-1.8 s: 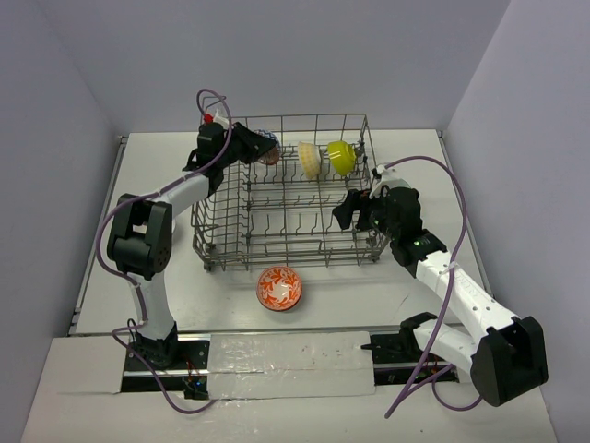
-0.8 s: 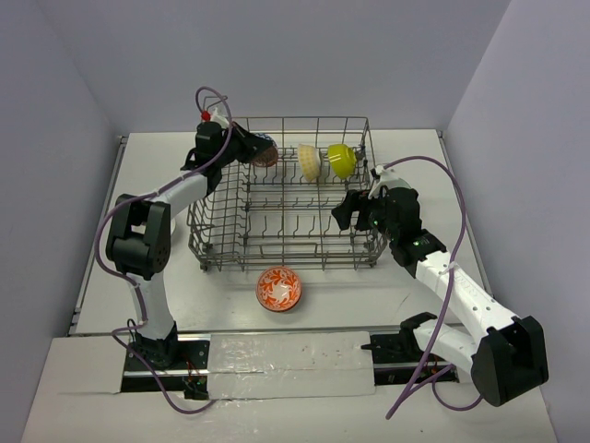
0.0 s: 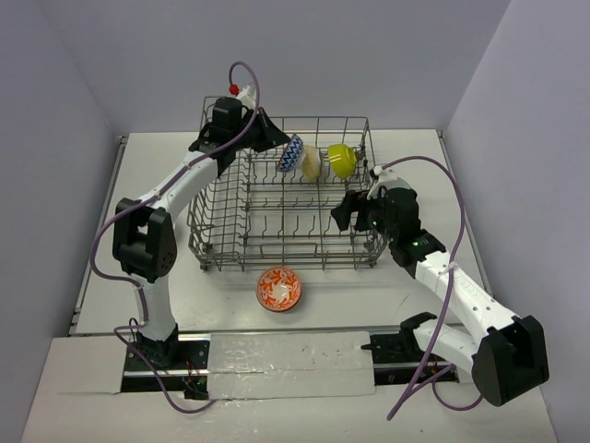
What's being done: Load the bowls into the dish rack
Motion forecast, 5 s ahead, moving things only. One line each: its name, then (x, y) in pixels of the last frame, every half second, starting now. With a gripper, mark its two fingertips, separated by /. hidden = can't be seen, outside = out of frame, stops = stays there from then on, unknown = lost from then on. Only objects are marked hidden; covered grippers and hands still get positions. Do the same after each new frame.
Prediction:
blue and white zigzag bowl: (291, 153) (290, 186) (289, 191) (289, 191) (285, 189) (280, 188) (283, 175) (283, 162) (281, 153) (287, 139) (287, 144)
robot's left gripper: (289, 138)/(289, 138) (294, 168)/(294, 168) (298, 174)/(305, 176) (287, 189)/(295, 193) (293, 192)/(295, 193) (295, 191)/(295, 191) (296, 183)/(296, 183) (279, 146)/(279, 146) (280, 145)/(280, 145) (281, 133)/(281, 133) (283, 137)/(283, 137)

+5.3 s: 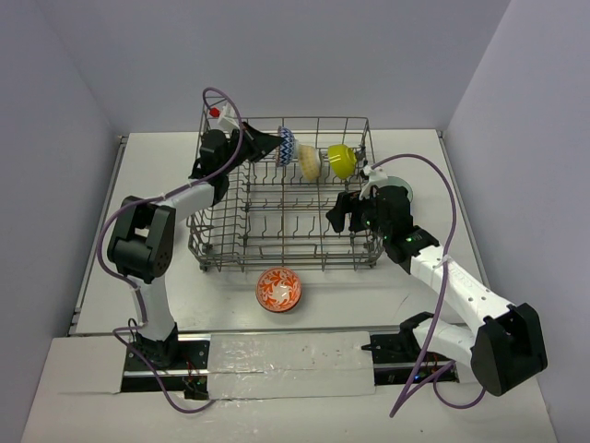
robot's right gripper: (327, 214)/(351, 208) (326, 214)/(351, 208) (325, 214)/(349, 208) (325, 214)/(349, 208) (318, 169)/(346, 165) (287, 154)/(310, 151) (281, 155)/(301, 152) (287, 149)/(306, 148) (283, 150)/(300, 150) (282, 147)/(296, 146) (282, 147)/(295, 147)

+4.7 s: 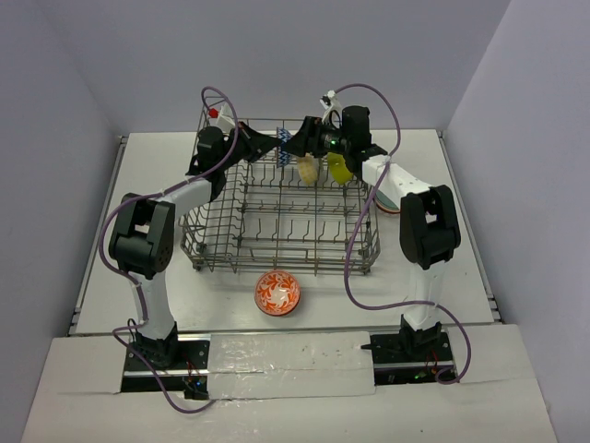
robot's left gripper: (280, 140)/(280, 140) (280, 146)/(281, 144) (280, 150)/(282, 148) (280, 151)/(281, 149) (279, 153)/(281, 151) stops
robot's right gripper: (282, 147)/(296, 146) (282, 147)/(296, 147) (282, 147)/(296, 147) (282, 148)/(295, 147) (282, 148)/(294, 147) (278, 155)/(290, 154) (281, 154)/(295, 153) (285, 139)/(299, 137) (285, 130)/(299, 128) (284, 140)/(298, 139) (280, 148)/(293, 147)

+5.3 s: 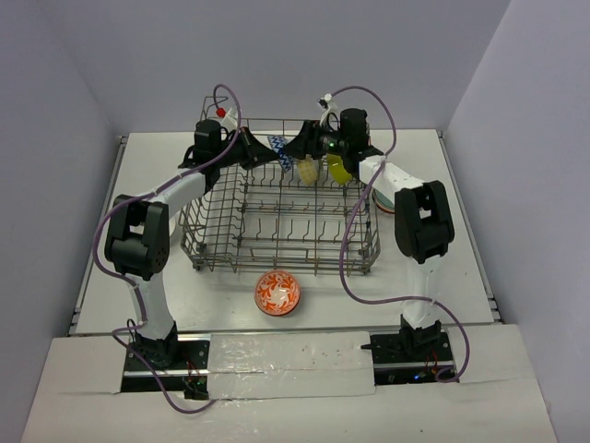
robot's left gripper: (279, 155)/(279, 155) (279, 153)/(279, 153) (282, 151)/(282, 151) (284, 149)/(284, 149) (285, 149)/(285, 149) (288, 145)/(288, 145) (289, 144)/(289, 144) (287, 148)/(287, 148) (279, 153)/(279, 153) stops

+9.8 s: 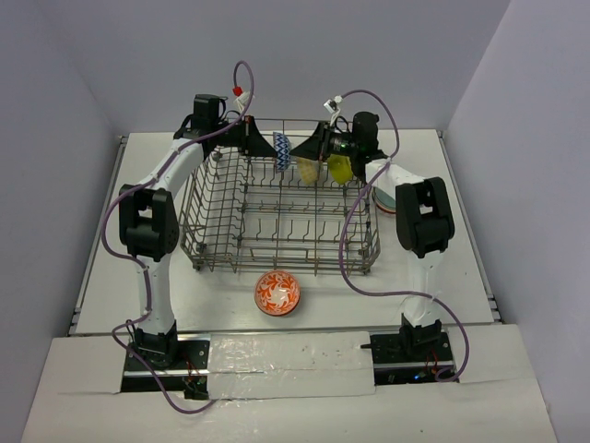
blue and white zigzag bowl: (282, 151) (283, 154) (283, 152) (283, 151) (280, 150) (277, 149) (275, 154) (274, 160) (273, 165) stops
robot's left gripper: (279, 154)/(279, 154) (278, 156)/(278, 156) (280, 157)/(281, 156) (281, 157)/(281, 156) (278, 160)/(279, 160) (276, 162)/(278, 162) (273, 165)/(275, 165) (265, 182)/(273, 181) (256, 177)/(273, 175) (237, 120)/(260, 126) (184, 162)/(215, 161)
robot's right gripper: (290, 152)/(292, 152) (291, 154)/(292, 153) (291, 156)/(292, 156) (291, 154)/(292, 154) (287, 151)/(288, 150) (286, 154)/(287, 153) (287, 156)/(288, 155) (288, 155)/(289, 155) (292, 147)/(294, 146) (299, 142)/(303, 140) (288, 201)/(296, 187)

